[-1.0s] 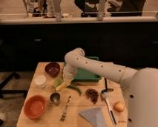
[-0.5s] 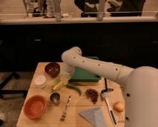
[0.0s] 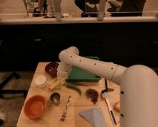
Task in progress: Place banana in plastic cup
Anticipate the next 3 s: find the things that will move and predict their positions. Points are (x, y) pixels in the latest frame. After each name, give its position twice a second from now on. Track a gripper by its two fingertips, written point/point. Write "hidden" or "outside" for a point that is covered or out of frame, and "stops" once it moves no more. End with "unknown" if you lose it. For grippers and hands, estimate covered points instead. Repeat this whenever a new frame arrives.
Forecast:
robot's right gripper: (60, 82)/(59, 81) (59, 81)/(58, 81) (59, 81)/(58, 80) (57, 81)/(57, 80) (59, 82)/(55, 79) (62, 85)/(52, 75) (62, 86)/(52, 75)

